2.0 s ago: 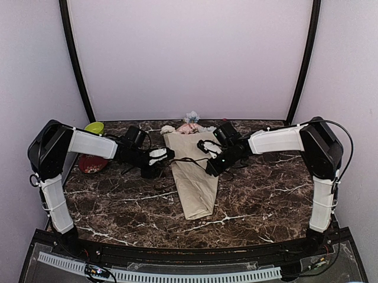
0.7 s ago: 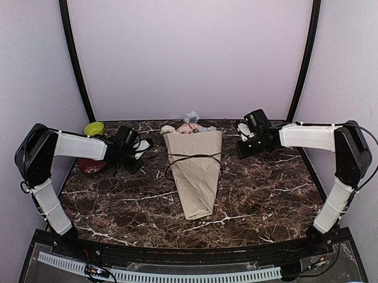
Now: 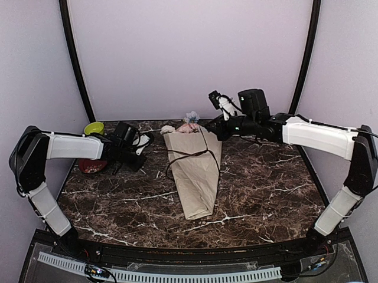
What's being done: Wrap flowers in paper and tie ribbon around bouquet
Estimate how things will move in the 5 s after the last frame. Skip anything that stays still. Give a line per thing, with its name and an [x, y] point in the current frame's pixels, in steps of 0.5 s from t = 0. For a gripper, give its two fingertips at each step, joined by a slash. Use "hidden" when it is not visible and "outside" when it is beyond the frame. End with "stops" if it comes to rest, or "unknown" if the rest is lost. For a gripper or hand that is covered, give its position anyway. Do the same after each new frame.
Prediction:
thin dark brown ribbon: [191, 155] [193, 148] [192, 150] [192, 152] [187, 150] [174, 163] [161, 182] [162, 186] [164, 188] stops
robot's left gripper: [143, 161]/[144, 161] [150, 163]/[151, 163] [153, 164]/[153, 165] [168, 154]/[168, 154] [168, 153]/[168, 153] [97, 177]/[97, 177] [105, 169]/[105, 169] [111, 169]/[111, 169] [115, 170]/[116, 170] stops
robot's right gripper: [205, 127]/[206, 126] [201, 101]/[201, 101] [196, 106]/[196, 106] [185, 111]/[185, 111] [181, 109]/[181, 109] [304, 150]/[305, 150] [267, 133]/[267, 133] [155, 177]/[162, 174] [161, 186]/[169, 184] [161, 186]/[167, 185] [163, 188]/[163, 188]

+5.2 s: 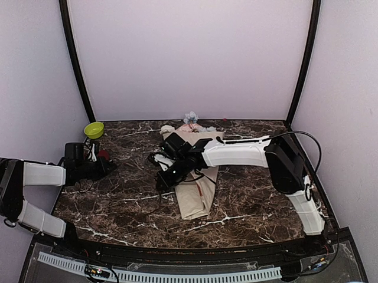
thin dark brown ribbon: [167, 187] [172, 178] [177, 169] [182, 163] [186, 167] [189, 169] [191, 171] [192, 176] stops
robot's left gripper: [116, 166]/[117, 166] [116, 165]/[116, 165] [114, 166]/[114, 166] [114, 166]/[114, 165] [155, 140]/[156, 140] [197, 154]/[198, 155] [205, 161]/[205, 161] [197, 173]/[198, 173] [197, 174]/[197, 174] [197, 174]/[197, 174] [182, 169]/[183, 169]
robot's right gripper: [158, 189]/[158, 189] [170, 158]/[170, 158] [201, 146]/[202, 146] [221, 155]/[221, 154] [217, 168]/[218, 168] [210, 161]/[210, 161] [210, 158]/[210, 158] [213, 169]/[213, 169] [208, 172]/[211, 172] [212, 171]/[213, 171] [226, 158]/[226, 158]

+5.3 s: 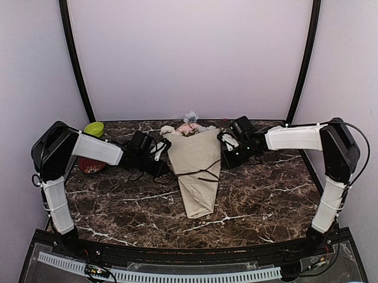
thin dark brown ribbon: [192, 173] [191, 173] [190, 172] [188, 167] [187, 165] [189, 169] [196, 185] [195, 186] [194, 186] [197, 185] [203, 185]
robot's left gripper: [168, 170]/[169, 171] [165, 161]/[165, 161] [164, 160]/[165, 160] [164, 160]/[165, 160] [164, 158]/[165, 158] [164, 150]/[165, 150] [95, 184]/[95, 184] [94, 182]/[94, 182] [131, 135]/[131, 135] [168, 127]/[168, 127] [183, 126]/[183, 126]
robot's right gripper: [222, 165]/[222, 165] [217, 162]/[217, 162] [198, 154]/[199, 154] [190, 141]/[191, 141] [190, 142]/[190, 142] [195, 137]/[195, 137] [284, 169]/[284, 169] [281, 162]/[281, 162] [242, 140]/[242, 140] [242, 142]/[250, 143] [229, 125]/[241, 125]

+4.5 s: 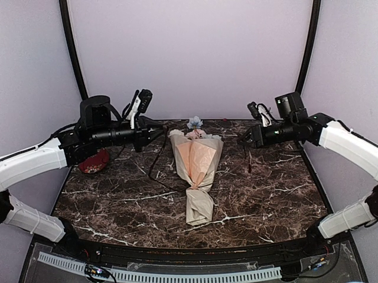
thin dark brown ribbon: [197, 185] [203, 185] stops
robot's left gripper: [167, 127]/[167, 128] [183, 126]/[183, 126] [180, 121]/[180, 121] [175, 115]/[176, 116] [165, 161]/[165, 161] [155, 209]/[159, 215] [157, 179]/[169, 194] [179, 166]/[187, 176] [184, 170]/[185, 171] [182, 162]/[182, 163] [182, 161]/[182, 162]
robot's right gripper: [239, 142]/[244, 142] [239, 120]/[252, 122] [171, 174]/[173, 165] [166, 176]/[168, 174] [175, 170]/[175, 169] [188, 168]/[188, 168] [186, 168]/[186, 168] [185, 166]/[185, 166] [185, 169]/[185, 168] [179, 177]/[184, 172] [177, 175]/[180, 172]

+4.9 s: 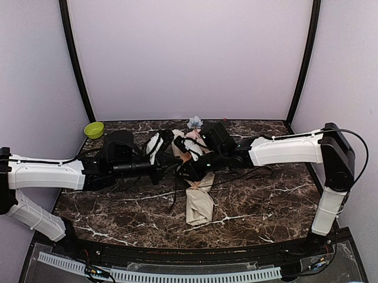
robot's left gripper: [182, 161]/[182, 162] [177, 180]/[178, 181] [172, 183]/[181, 194] [171, 169]/[184, 183] [184, 173]/[196, 187] [189, 174]/[196, 180] [175, 172]/[189, 184] [175, 167]/[193, 185] [180, 159]/[195, 178] [187, 162]/[198, 176] [188, 171]/[192, 177]
robot's right gripper: [177, 175]/[180, 172] [183, 173]/[183, 173] [187, 175]/[187, 175] [187, 173]/[188, 173] [187, 172]/[187, 172] [188, 168]/[188, 167] [189, 168]/[189, 168] [189, 169]/[189, 169] stops

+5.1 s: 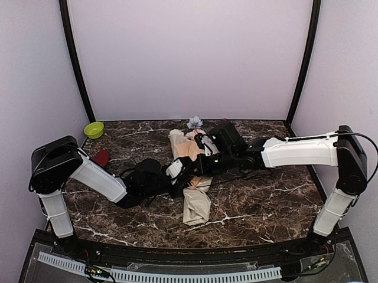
thin dark brown ribbon: [210, 185] [209, 185] [213, 184] [216, 184] [218, 185] [213, 179] [201, 173] [200, 176] [214, 178] [206, 179] [199, 179]
robot's left gripper: [189, 173]/[192, 177] [190, 175]/[190, 176] [189, 176]/[189, 177] [189, 179]/[190, 179] [192, 182]/[192, 182] [194, 186]/[194, 186] [197, 189]/[197, 189] stops
robot's right gripper: [189, 172]/[189, 172] [190, 172]/[198, 171] [258, 162]/[271, 164] [263, 175]/[274, 176] [269, 173]/[269, 173] [247, 154]/[247, 154] [170, 133]/[171, 133] [180, 138]/[180, 138] [228, 131]/[228, 131] [164, 141]/[164, 141] [147, 145]/[148, 145]

